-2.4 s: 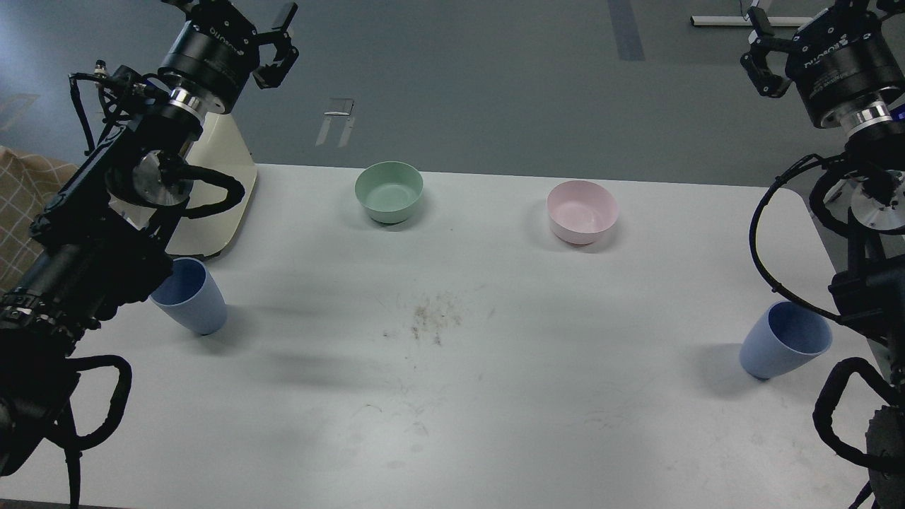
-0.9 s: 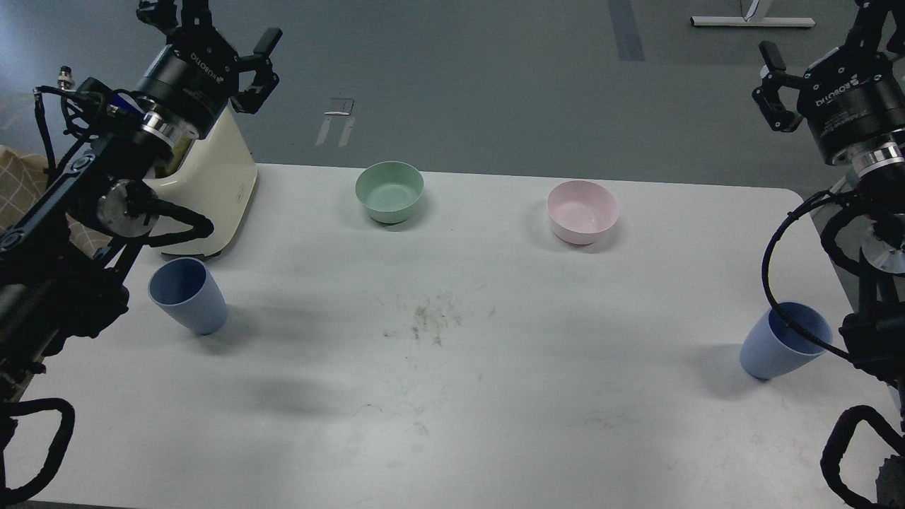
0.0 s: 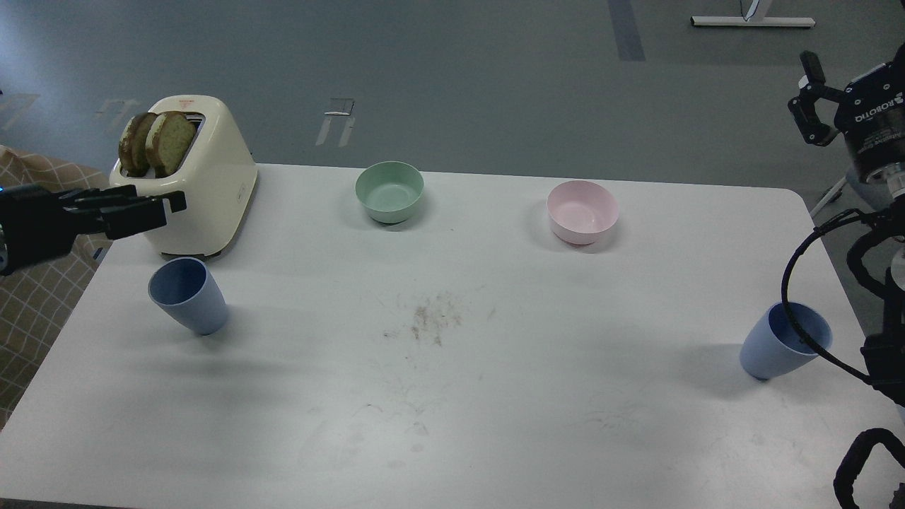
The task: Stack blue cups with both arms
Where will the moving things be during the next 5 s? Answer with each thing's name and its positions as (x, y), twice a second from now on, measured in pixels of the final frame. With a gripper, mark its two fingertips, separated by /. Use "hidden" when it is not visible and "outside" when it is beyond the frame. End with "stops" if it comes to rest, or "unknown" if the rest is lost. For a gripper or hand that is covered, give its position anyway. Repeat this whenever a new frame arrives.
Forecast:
blue cup: (190, 296) (190, 296) (191, 296) (194, 290) (280, 235) (420, 255) (474, 284) (474, 290) stops
robot's left gripper: (183, 199)/(138, 194) (170, 254)/(127, 248) (164, 274)/(142, 272) (164, 284)/(164, 284) (231, 202)/(231, 202) (451, 234)/(451, 234) (468, 266)/(468, 266) (471, 271)/(471, 271) (475, 279)/(465, 264) (479, 272)/(450, 236) (454, 65)/(423, 91)
robot's right gripper: outside/(815, 45) outside/(836, 57) outside/(835, 65) outside/(833, 68) outside/(859, 74) outside outside outside outside outside outside

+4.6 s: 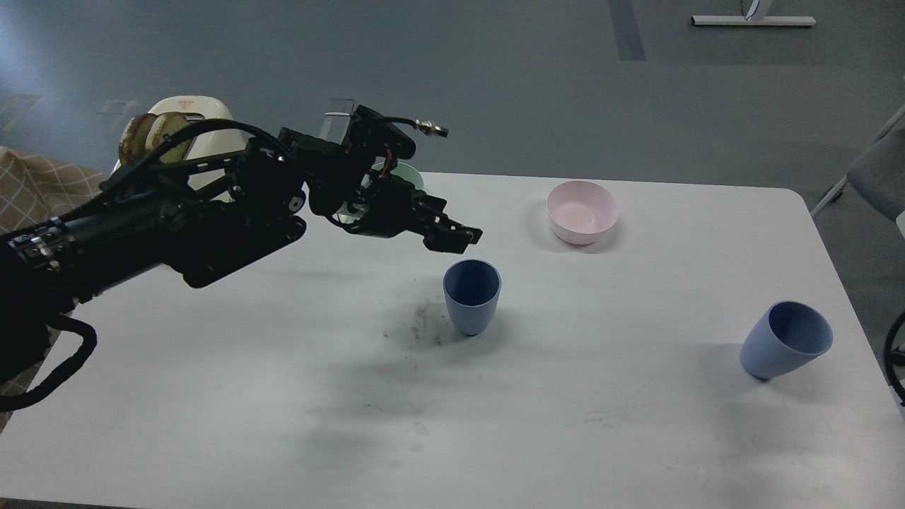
blue cup: (783, 341) (783, 341) (783, 341) (783, 341) (783, 341) (784, 339) (786, 333) (767, 293) (724, 168) (603, 172) (510, 184)
robot's left gripper: (479, 243)/(444, 211) (408, 30)/(393, 74) outside/(217, 21) outside/(206, 15) outside/(207, 14) outside/(208, 16) outside/(212, 18) outside/(213, 17) outside/(214, 13) stops
robot's right gripper: outside outside (863, 159)/outside (774, 299)/(825, 302) (792, 300)/(845, 305) (808, 324)/(839, 327) (821, 325)/(821, 325) (805, 293)/(805, 293) (763, 157)/(763, 157) (580, 156)/(580, 156) (533, 154)/(533, 154)

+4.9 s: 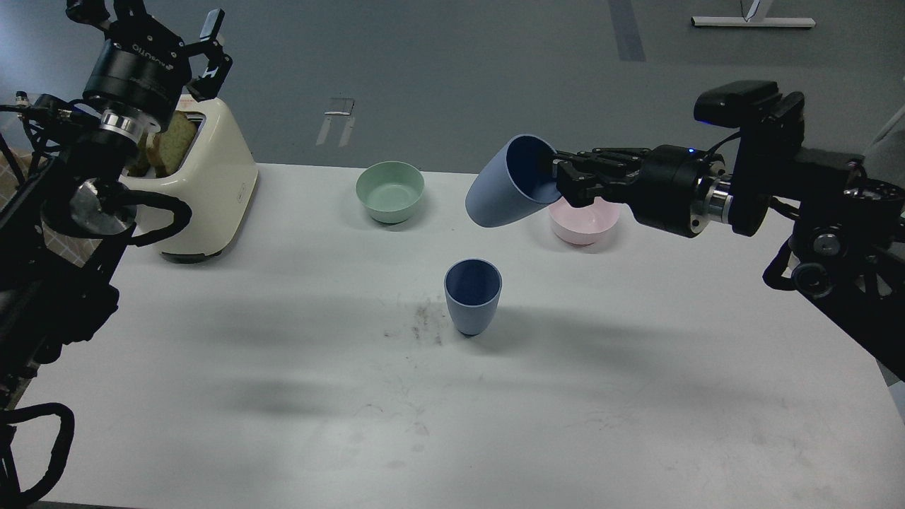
blue cup: (512, 181) (497, 207) (483, 233) (486, 249) (481, 259) (479, 263) (478, 266) (476, 273) stops
robot's right gripper: (538, 158)/(538, 158) (506, 190)/(506, 190) (502, 209)/(502, 209) (503, 226)/(503, 226) (497, 239)/(497, 239) (497, 239)/(497, 239) (499, 242)/(505, 239) (496, 244)/(510, 237) (493, 126)/(545, 121) outside outside

